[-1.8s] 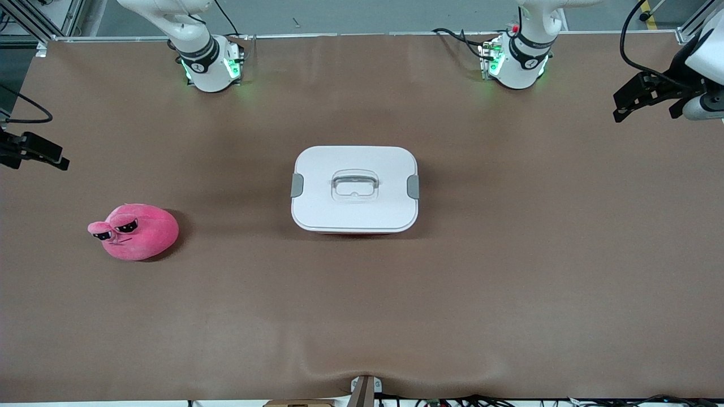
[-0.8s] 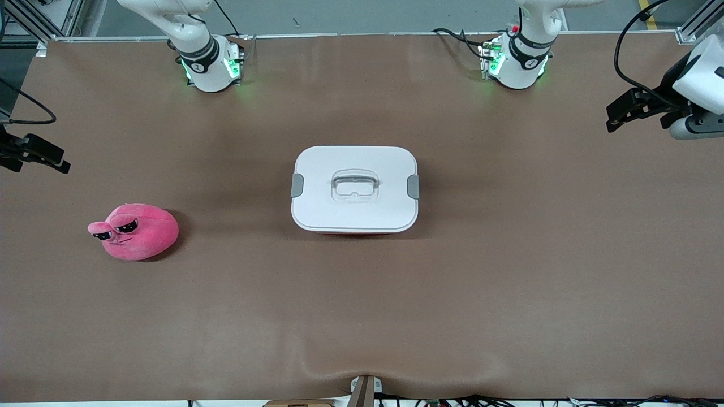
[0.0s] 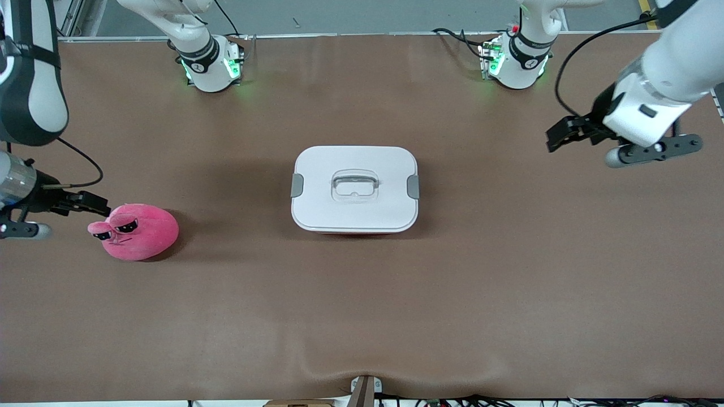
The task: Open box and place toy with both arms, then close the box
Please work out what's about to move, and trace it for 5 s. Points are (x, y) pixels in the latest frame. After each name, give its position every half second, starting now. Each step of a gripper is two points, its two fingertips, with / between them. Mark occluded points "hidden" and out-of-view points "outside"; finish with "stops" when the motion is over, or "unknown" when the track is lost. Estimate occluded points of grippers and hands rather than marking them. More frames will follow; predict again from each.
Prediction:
pink plush toy: (138, 232) (138, 232) (138, 232) (139, 232) (139, 232) (139, 232) (140, 234) (141, 235) (145, 234) (158, 228) (176, 220)
robot's left gripper: (552, 147)/(592, 141) (484, 160)/(518, 147) (433, 168)/(458, 148) (392, 170)/(405, 147) (372, 172)/(377, 150) (362, 178)/(364, 157) (356, 184)/(356, 166) (352, 183)/(353, 167) (353, 184)/(353, 170) (353, 183)/(354, 175) (353, 181)/(353, 179)
robot's right gripper: (67, 212)/(106, 212) (84, 219)/(119, 213) (97, 222)/(131, 211) (110, 219)/(136, 209) (120, 217)/(127, 214) (118, 217)/(120, 216) (109, 218)/(111, 217) (107, 218)/(109, 217) (112, 215)/(114, 213) (122, 209)/(124, 208) (143, 198)/(145, 196)

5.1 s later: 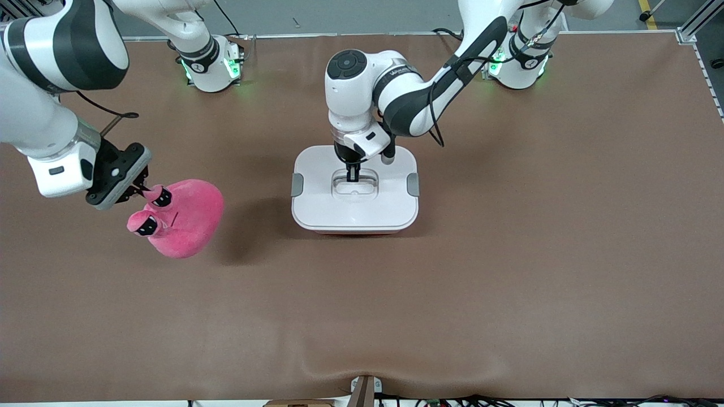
pink plush toy: (180, 218) (189, 212) (198, 206) (243, 191) (271, 180) (296, 171) (311, 173) (315, 176) (358, 188) (370, 194) (365, 197)
white box lid with grey handle: (355, 188) (374, 195) (395, 202) (467, 204) (513, 206) (529, 205) (532, 205) (533, 205) (533, 205) (527, 202) (513, 198)
robot's left gripper: (353, 181)/(353, 179) (354, 187)/(354, 185) (396, 195)/(397, 192) (469, 195)/(470, 192) (520, 204)/(521, 201) (537, 203)/(539, 201) (539, 203)/(541, 201) (539, 203)/(541, 200) (539, 203)/(542, 200) (540, 202)/(542, 200) (523, 196)/(525, 193)
robot's right gripper: (146, 195)/(147, 193) (145, 188)/(146, 186) (169, 185)/(169, 183) (210, 172)/(210, 170) (251, 154)/(251, 152) (274, 146)/(274, 145) (295, 148)/(295, 147) (298, 154)/(297, 152) (304, 159)/(297, 144) (297, 170)/(286, 138) (235, 198)/(233, 161)

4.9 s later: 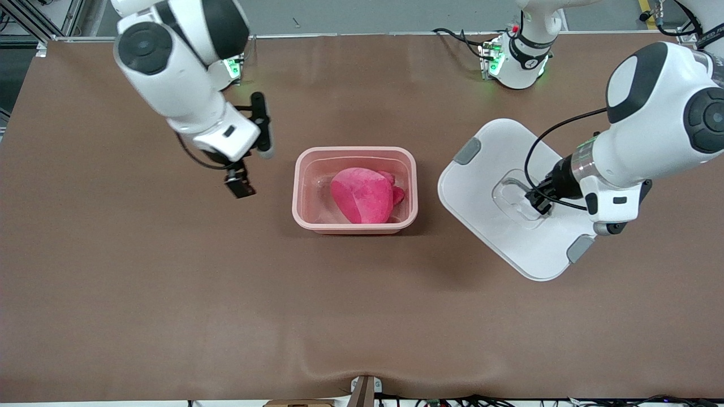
white box lid with grey handle: (521, 199) (473, 194) (424, 190) (377, 186) (366, 189) (360, 190) stops
robot's left gripper: (529, 198)/(531, 195) (485, 194)/(486, 191) (424, 190)/(424, 187) (378, 180)/(378, 177) (365, 182)/(365, 180) (358, 183)/(358, 181) stops
robot's right gripper: (250, 193)/(246, 157) (165, 215)/(175, 177) (110, 201)/(139, 167) (73, 169)/(114, 154) (30, 154)/(80, 154) (24, 152)/(68, 154) (27, 154)/(72, 154) (31, 153)/(76, 152) stops

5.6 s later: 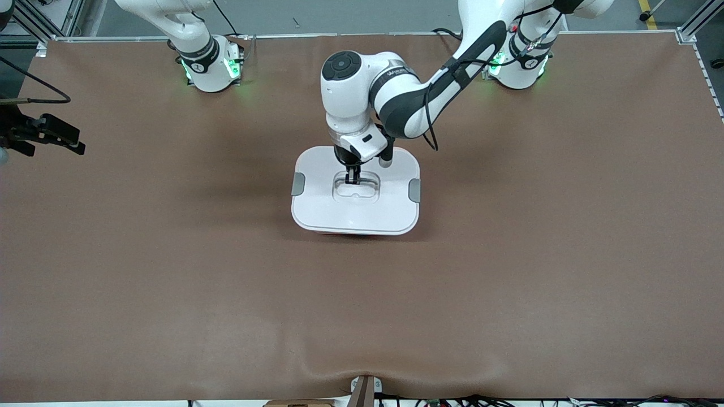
robot's left gripper: (355, 183)/(355, 181) (355, 183)/(355, 181) (355, 183)/(355, 181) (355, 183)/(355, 181) (353, 192)/(355, 174) (354, 195)/(356, 166) (376, 192)/(380, 161) (459, 197)/(475, 162) (542, 192)/(572, 164) (587, 172)/(627, 152) (609, 142)/(658, 131)

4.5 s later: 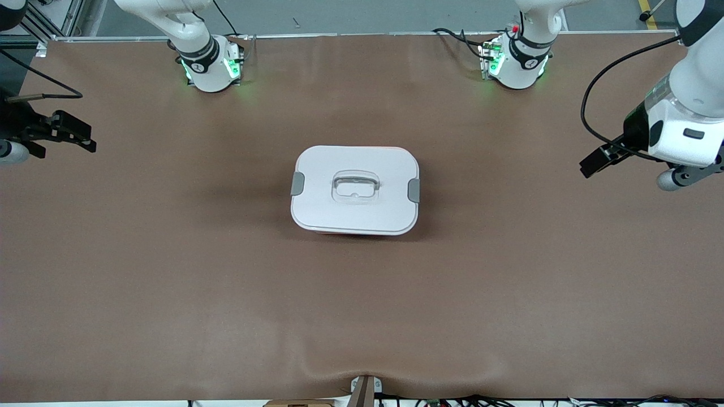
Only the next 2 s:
robot's left gripper: (587, 173)/(627, 152) (609, 142)/(658, 131) (608, 118)/(656, 113) (606, 117)/(655, 113) (610, 122)/(659, 118)

